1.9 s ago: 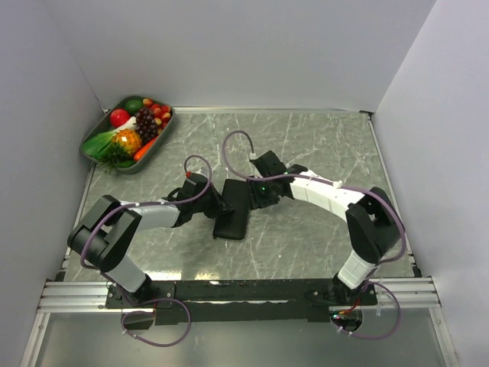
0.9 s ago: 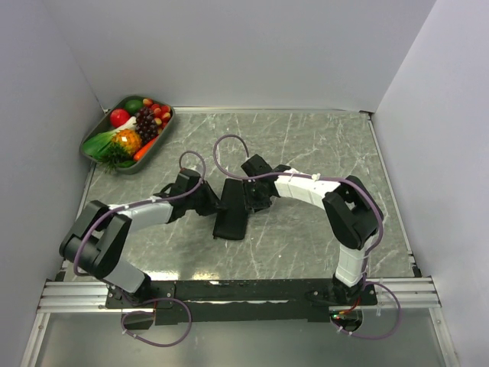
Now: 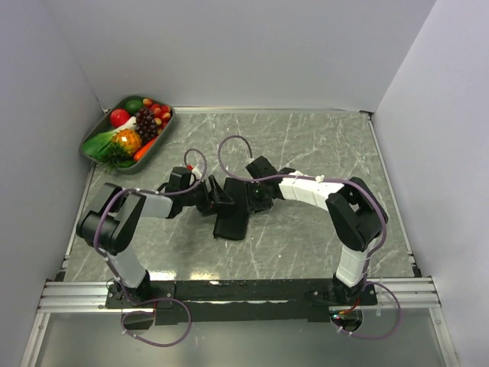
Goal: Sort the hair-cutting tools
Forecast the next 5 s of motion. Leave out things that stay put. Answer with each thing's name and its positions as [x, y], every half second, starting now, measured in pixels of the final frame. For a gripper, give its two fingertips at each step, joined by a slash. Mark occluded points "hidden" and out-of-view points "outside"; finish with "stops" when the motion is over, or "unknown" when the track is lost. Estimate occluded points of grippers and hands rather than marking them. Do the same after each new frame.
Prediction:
black zippered case: [233, 209] [239, 208] [232, 196] [224, 184] [217, 173] [212, 166] [209, 163] stops
robot's left gripper: [223, 210]/[234, 203] [240, 210]/[246, 207] [243, 210]/[246, 208] [229, 187]/[233, 184] [216, 176]/[220, 172] [210, 167]/[215, 162] [209, 164]/[213, 160] stops
robot's right gripper: [248, 212]/[255, 211] [254, 213]/[261, 212] [257, 215]/[264, 214] [271, 199]/[280, 197] [251, 201]/[257, 200] [232, 194]/[236, 197] [220, 191]/[223, 194] [219, 193]/[221, 196] [219, 193]/[221, 196] [216, 189]/[218, 192] [215, 192]/[215, 192]

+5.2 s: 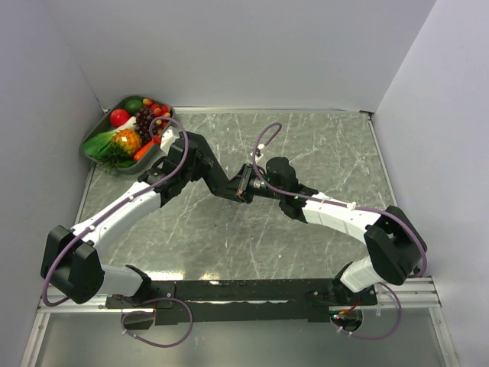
black zippered case: [206, 164] [211, 165] [214, 166] [225, 171] [234, 180] [236, 196] [238, 212] [241, 226] [246, 235] [251, 245] [254, 245]
robot's left gripper: [207, 164]/[211, 160] [213, 167]/[217, 163] [214, 168]/[219, 164] [227, 170]/[232, 167] [234, 185]/[238, 184] [234, 204]/[237, 204] [239, 221]/[241, 221] [241, 237]/[243, 238] [245, 254]/[246, 256] [249, 264]/[250, 265] [255, 259]/[256, 261]
robot's right gripper: [215, 193]/[215, 193] [220, 199]/[220, 199] [230, 206]/[230, 206] [243, 210]/[243, 210] [255, 215]/[255, 215] [259, 217]/[259, 217] [260, 221]/[260, 221] [270, 211]/[270, 211] [277, 210]/[277, 210] [266, 213]/[266, 213] [269, 211]/[269, 209]

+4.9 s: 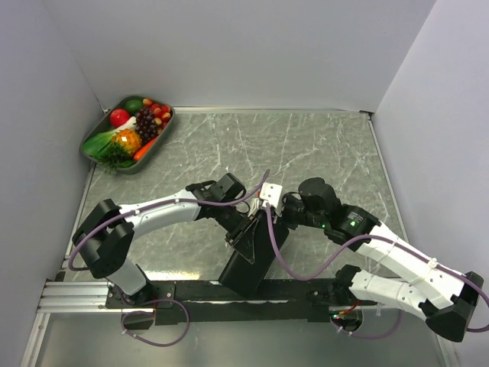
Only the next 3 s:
black zippered case: [254, 252] [252, 224] [261, 198] [266, 189] [263, 192] stops
robot's left gripper: [253, 261]/[254, 263] [253, 240]/[254, 241] [263, 203]/[267, 203] [261, 195]/[271, 192] [228, 184]/[250, 180] [175, 155]/[201, 147] [168, 163]/[194, 156]
robot's right gripper: [267, 212]/[267, 212] [275, 198]/[284, 185] [292, 194]/[318, 187] [286, 207]/[311, 203] [281, 208]/[306, 205] [281, 186]/[308, 185] [291, 164]/[320, 164]

